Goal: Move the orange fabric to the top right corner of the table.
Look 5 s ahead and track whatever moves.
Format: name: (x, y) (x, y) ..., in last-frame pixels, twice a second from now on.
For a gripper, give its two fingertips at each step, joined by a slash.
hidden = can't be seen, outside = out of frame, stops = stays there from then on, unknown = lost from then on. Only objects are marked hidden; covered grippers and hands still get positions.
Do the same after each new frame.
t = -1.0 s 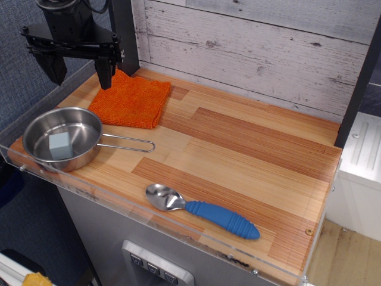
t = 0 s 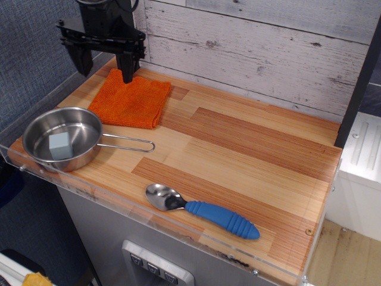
orange folded cloth: (131, 101) (131, 101) (131, 101) (131, 101) (135, 102) (146, 104) (174, 110) (224, 125) (273, 141) (280, 145) (279, 144)
black robot gripper: (86, 75)/(127, 82) (82, 78)/(121, 85) (89, 92)/(127, 98) (99, 103)/(135, 109) (106, 107)/(141, 112) (117, 109)/(152, 115) (146, 111)/(180, 119) (194, 122)/(229, 135) (243, 132)/(277, 151) (250, 134)/(285, 152) (243, 117)/(279, 135)

